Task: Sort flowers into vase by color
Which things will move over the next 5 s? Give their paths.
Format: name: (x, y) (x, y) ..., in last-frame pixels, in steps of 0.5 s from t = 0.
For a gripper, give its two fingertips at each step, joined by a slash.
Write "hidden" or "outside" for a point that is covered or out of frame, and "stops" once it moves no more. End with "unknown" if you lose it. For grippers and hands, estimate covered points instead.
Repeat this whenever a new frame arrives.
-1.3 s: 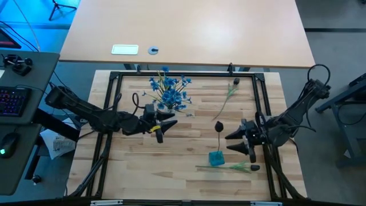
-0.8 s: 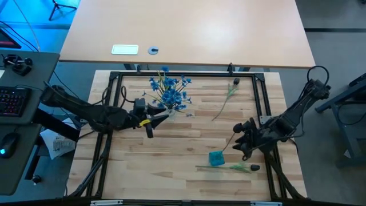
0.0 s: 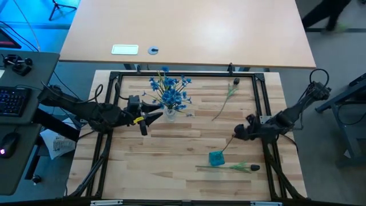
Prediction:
black tulip with leaves: (228, 96) (228, 96) (228, 96) (228, 96) (228, 96) (227, 94) (224, 96) (221, 106) (218, 117) (216, 128) (225, 138)
robot's left gripper: (161, 107)/(163, 113) (161, 107)/(163, 112) (159, 92)/(162, 97) (154, 90)/(155, 94) (150, 84)/(152, 88) (150, 86)/(152, 90) (134, 81)/(134, 86) (137, 81)/(137, 85) (158, 94)/(158, 98) (167, 99)/(166, 104) (166, 98)/(166, 102)
robot's right gripper: (232, 137)/(235, 136) (239, 115)/(242, 118) (231, 103)/(234, 106) (227, 98)/(231, 101) (224, 96)/(229, 98) (226, 98)/(230, 99) (217, 86)/(217, 86) (208, 98)/(208, 98) (220, 134)/(220, 134) (217, 138)/(217, 138) (217, 142)/(217, 142)

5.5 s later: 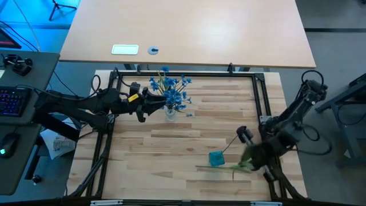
black tulip with leaves: (244, 158) (221, 161) (218, 139) (217, 137) (215, 146) (210, 143) stops
robot's left gripper: (166, 98)/(166, 102) (166, 97)/(166, 101) (166, 97)/(166, 101) (166, 97)/(166, 101) (166, 98)/(166, 102) (167, 99)/(166, 103) (167, 99)/(166, 103) (167, 99)/(167, 104) (167, 107)/(167, 111) (167, 110)/(167, 114) (164, 105)/(163, 110)
robot's right gripper: (241, 164)/(241, 164) (221, 167)/(221, 167) (218, 143)/(218, 143) (216, 141)/(216, 141) (217, 149)/(221, 140) (221, 159)/(222, 146) (235, 194)/(231, 182) (240, 181)/(241, 169) (233, 171)/(234, 164) (233, 173)/(233, 166) (239, 177)/(239, 177)

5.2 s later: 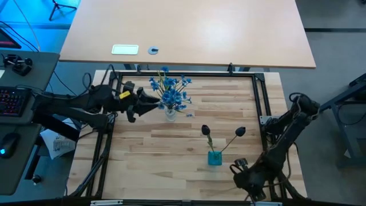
black tulip with leaves: hidden (220, 164) (207, 128) (195, 106) (190, 113) (189, 114) (189, 105) (172, 101) (179, 115) (214, 147) (230, 145)
robot's left gripper: (160, 101)/(159, 105) (159, 95)/(155, 99) (161, 98)/(155, 98) (179, 119)/(174, 117) (187, 122)/(184, 119) (187, 121)/(186, 120) (186, 114)/(186, 114) (161, 96)/(161, 96) (176, 125)/(176, 125) (212, 150)/(212, 150) (229, 150)/(229, 150)
robot's right gripper: (241, 185)/(241, 185) (209, 169)/(209, 169) (212, 102)/(212, 102) (195, 102)/(195, 102) (189, 109)/(189, 109) (188, 113)/(188, 113) (188, 108)/(188, 102) (214, 101)/(222, 82) (230, 104)/(235, 88) (230, 109)/(234, 93) (230, 105)/(235, 90)

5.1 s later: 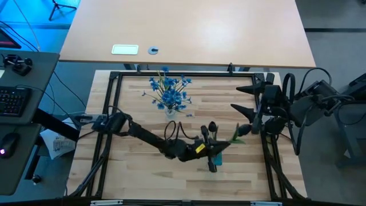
black tulip with leaves: (232, 141) (236, 147) (236, 148) (234, 148) (221, 142) stops
robot's left gripper: (230, 145)/(230, 145) (231, 148)/(231, 148) (231, 148)/(231, 148) (231, 151)/(232, 155) (224, 153)/(225, 163) (190, 144)/(190, 152) (159, 122)/(159, 122) (149, 117)/(149, 117) stops
robot's right gripper: (230, 105)/(236, 90) (230, 107)/(235, 92) (230, 107)/(235, 92) (230, 107)/(235, 92) (230, 109)/(234, 93) (232, 112)/(235, 96) (236, 115)/(239, 101) (245, 121)/(245, 120) (241, 119)/(241, 119) (233, 108)/(233, 108) (233, 109)/(233, 109)

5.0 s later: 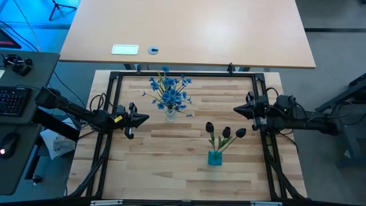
robot's left gripper: (149, 117)/(149, 117) (149, 117)/(149, 117) (150, 118)/(150, 118) (145, 116)/(145, 116) (140, 114)/(140, 114) (141, 114)/(141, 114) (140, 101)/(140, 101) (144, 111)/(144, 111) stops
robot's right gripper: (233, 109)/(233, 109) (234, 112)/(234, 112) (229, 117)/(229, 117) stops

